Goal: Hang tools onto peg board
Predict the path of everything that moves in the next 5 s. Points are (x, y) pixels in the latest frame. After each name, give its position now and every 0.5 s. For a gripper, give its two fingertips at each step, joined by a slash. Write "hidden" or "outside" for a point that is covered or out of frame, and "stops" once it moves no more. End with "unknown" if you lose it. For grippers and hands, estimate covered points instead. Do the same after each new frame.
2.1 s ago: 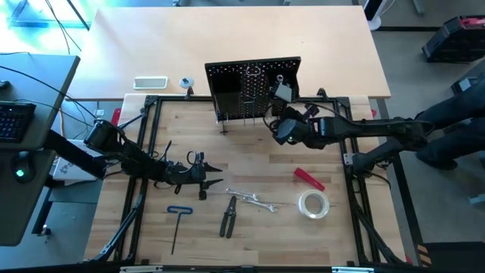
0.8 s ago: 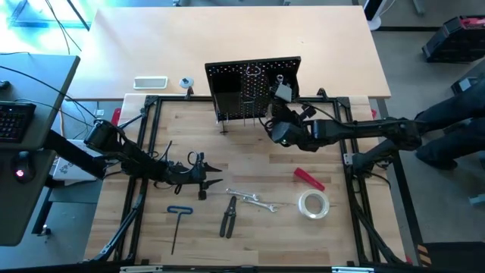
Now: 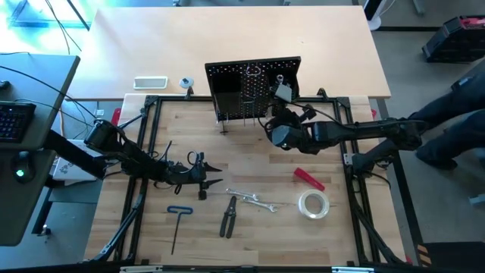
robot's left gripper: (222, 172)/(223, 179) (222, 172)/(223, 179) (222, 172)/(223, 180) (222, 172)/(223, 180) (222, 173)/(223, 181) (222, 173)/(223, 181) (222, 173)/(223, 181) (222, 174)/(222, 182) (222, 181)/(221, 189) stops
robot's right gripper: (281, 113)/(281, 113) (280, 112)/(280, 112) (280, 111)/(280, 111) (277, 110)/(277, 110) (281, 112)/(281, 112) (282, 112)/(282, 112) (280, 112)/(284, 110) (278, 121)/(284, 116) (285, 150)/(291, 143) (300, 186)/(305, 180) (305, 178)/(310, 172)

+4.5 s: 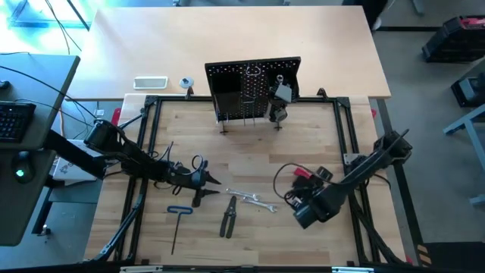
red utility knife: (309, 179) (309, 179) (309, 179) (309, 179) (309, 179) (282, 177) (257, 176) (249, 181) (241, 185) (234, 188) (233, 183)
robot's left gripper: (221, 185)/(220, 192) (221, 181)/(221, 189) (221, 184)/(220, 192) (221, 184)/(220, 192) (221, 184)/(220, 191) (228, 182)/(227, 189) (237, 176)/(236, 185) (245, 178)/(240, 191) (246, 191)/(237, 203) (240, 199)/(238, 202) (241, 197)/(240, 199)
robot's right gripper: (301, 186)/(306, 180) (304, 177)/(309, 172) (296, 171)/(301, 166) (294, 174)/(299, 167) (296, 181)/(302, 172) (289, 183)/(291, 179) (248, 178)/(248, 172) (243, 188)/(241, 180) (233, 192)/(231, 184) (233, 192)/(230, 185) (234, 185)/(233, 182)

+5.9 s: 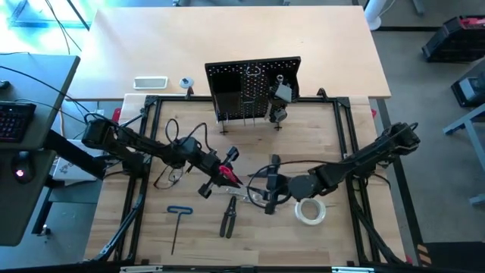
red utility knife: (230, 175) (231, 173) (233, 172) (236, 169) (235, 167) (235, 166) (233, 165) (232, 162) (234, 163) (234, 162) (226, 145)
robot's left gripper: (243, 185)/(242, 187) (245, 181)/(244, 183) (247, 178)/(247, 179) (248, 175)/(248, 176) (248, 174)/(247, 175) (248, 173)/(247, 175) (248, 173)/(245, 178) (242, 163)/(237, 173) (237, 156)/(233, 167) (236, 159)/(234, 162) (226, 143)/(225, 146)
robot's right gripper: (247, 185)/(248, 176) (242, 178)/(244, 169) (239, 178)/(241, 169) (241, 181)/(243, 172) (240, 176)/(242, 168) (240, 171)/(240, 169) (241, 171)/(241, 170) (242, 170)/(243, 169) (242, 170)/(242, 169) (242, 170)/(243, 169) (246, 166)/(250, 158)

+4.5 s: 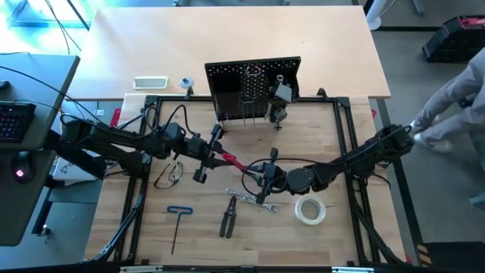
red utility knife: (234, 162) (226, 145) (221, 121) (223, 99) (224, 77) (224, 74) (224, 83) (227, 92) stops
robot's left gripper: (236, 159)/(234, 162) (226, 143)/(225, 146) (217, 105)/(217, 109) (219, 73)/(219, 77) (225, 67)/(225, 70) (227, 70)/(228, 75) (224, 75)/(225, 83) (205, 70)/(207, 81) (187, 103)/(187, 114) (191, 142)/(190, 150) (208, 171)/(206, 179)
robot's right gripper: (242, 170)/(243, 169) (246, 166)/(250, 158) (247, 167)/(252, 159) (247, 168)/(252, 160) (247, 171)/(252, 162) (248, 171)/(252, 163) (248, 174)/(252, 166) (249, 175)/(253, 166) (248, 192)/(250, 182) (253, 200)/(254, 190) (250, 207)/(250, 199)

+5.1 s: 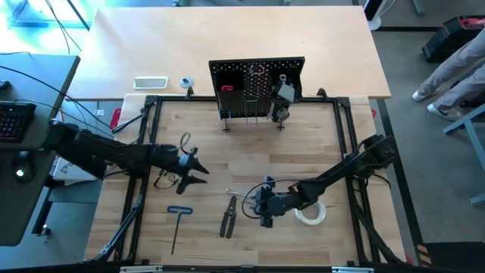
robot's left gripper: (209, 174)/(207, 183) (222, 184)/(220, 192) (235, 185)/(234, 192) (234, 188)/(234, 192) stops
robot's right gripper: (250, 207)/(251, 199) (249, 206)/(250, 197) (252, 206)/(254, 198) (252, 205)/(255, 197) (252, 201)/(254, 193) (255, 197)/(258, 189) (262, 198)/(264, 190) (265, 200)/(266, 195) (266, 199)/(266, 199) (265, 198)/(265, 198) (267, 197)/(268, 194)

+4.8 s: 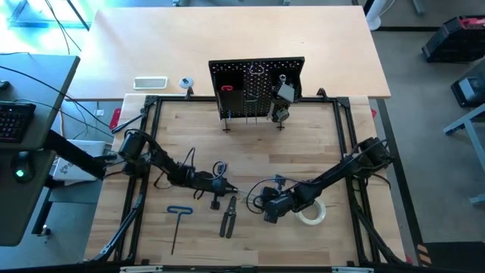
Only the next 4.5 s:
small silver wrench: (244, 193) (242, 189) (230, 175) (231, 175) (236, 177) (242, 180) (245, 181) (263, 182) (280, 164) (295, 145)
robot's left gripper: (236, 191)/(236, 192) (237, 187)/(236, 188) (225, 172)/(225, 172) (222, 167)/(222, 167) (231, 172)/(231, 172) (235, 173)/(234, 173) (237, 172)/(235, 177) (234, 163)/(231, 170) (218, 148)/(217, 156) (213, 149)/(212, 157)
robot's right gripper: (265, 199)/(265, 198) (272, 194)/(275, 188) (268, 191)/(271, 184) (251, 180)/(253, 173) (246, 185)/(248, 178) (245, 185)/(246, 180) (249, 185)/(249, 184) (268, 185)/(268, 185) (280, 166)/(280, 166) (293, 145)/(293, 145)

